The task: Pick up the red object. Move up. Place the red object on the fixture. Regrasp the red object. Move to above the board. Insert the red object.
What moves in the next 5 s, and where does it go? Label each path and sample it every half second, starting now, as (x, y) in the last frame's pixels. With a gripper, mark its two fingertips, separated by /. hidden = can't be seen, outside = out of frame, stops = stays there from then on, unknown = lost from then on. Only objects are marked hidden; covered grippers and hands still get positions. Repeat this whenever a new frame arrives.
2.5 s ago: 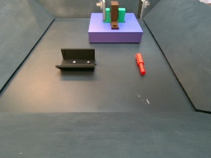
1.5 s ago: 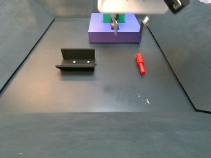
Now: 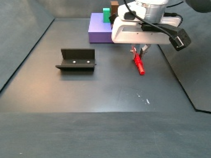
red cylindrical peg: (139, 64) (139, 63) (139, 63) (142, 64) (144, 52) (132, 45) (120, 39) (109, 36) (99, 35) (90, 35) (83, 39)
gripper: (131, 57)/(140, 58) (131, 56)/(140, 57) (131, 56)/(141, 56) (133, 56)/(143, 57) (135, 45)/(145, 45) (124, 38)/(135, 39) (114, 31)/(124, 32) (103, 28)/(114, 29) (93, 25)/(104, 26) (86, 24)/(96, 26) (77, 27)/(88, 29)

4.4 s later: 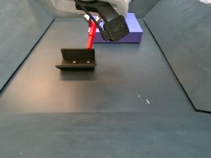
red cylindrical peg: (92, 34) (84, 38) (77, 43) (72, 48) (71, 47) (69, 48) (68, 49) (68, 50) (69, 51) stops
gripper: (87, 24)/(98, 26) (78, 26)/(89, 28) (69, 36)/(80, 37) (65, 36)/(76, 37) (65, 36)/(76, 38) (65, 36)/(76, 38) (61, 39)/(72, 41) (62, 40)/(73, 41) (56, 41)/(80, 44) (51, 38)/(76, 43) (47, 34)/(73, 39)

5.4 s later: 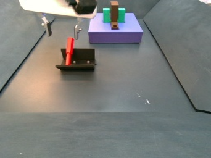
red cylindrical peg: (70, 51) (70, 51) (70, 51) (70, 51) (70, 51) (69, 51) (67, 51) (67, 50) (67, 50) (55, 7) hidden
gripper: (49, 34)/(74, 38) (53, 35)/(79, 36) (54, 34)/(80, 36) (55, 34)/(80, 36) (54, 41)/(78, 44) (60, 44)/(71, 45) (63, 45)/(74, 46) (63, 44)/(74, 46) (62, 43)/(73, 45) (50, 0)/(64, 3) outside

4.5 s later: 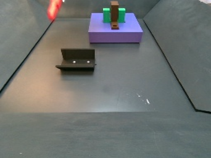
red cylindrical peg: (55, 7) hidden hidden hidden hidden hidden hidden (102, 0) (105, 1) (109, 9) (112, 12)
gripper: (50, 0)/(64, 3) outside outside outside outside outside outside outside outside (103, 1)/(112, 2) (107, 5)/(116, 6)

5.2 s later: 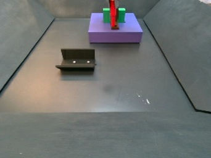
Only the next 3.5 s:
red cylindrical peg: (113, 13) (115, 13) (116, 13) (116, 13) (113, 15) (115, 18) (114, 22) (114, 24)
gripper: (108, 5)/(116, 6) (110, 5)/(119, 7) (112, 6)/(120, 7) (111, 6)/(120, 7) (108, 8)/(117, 9) (110, 11)/(118, 12) (109, 14)/(118, 15) (109, 17)/(117, 18)

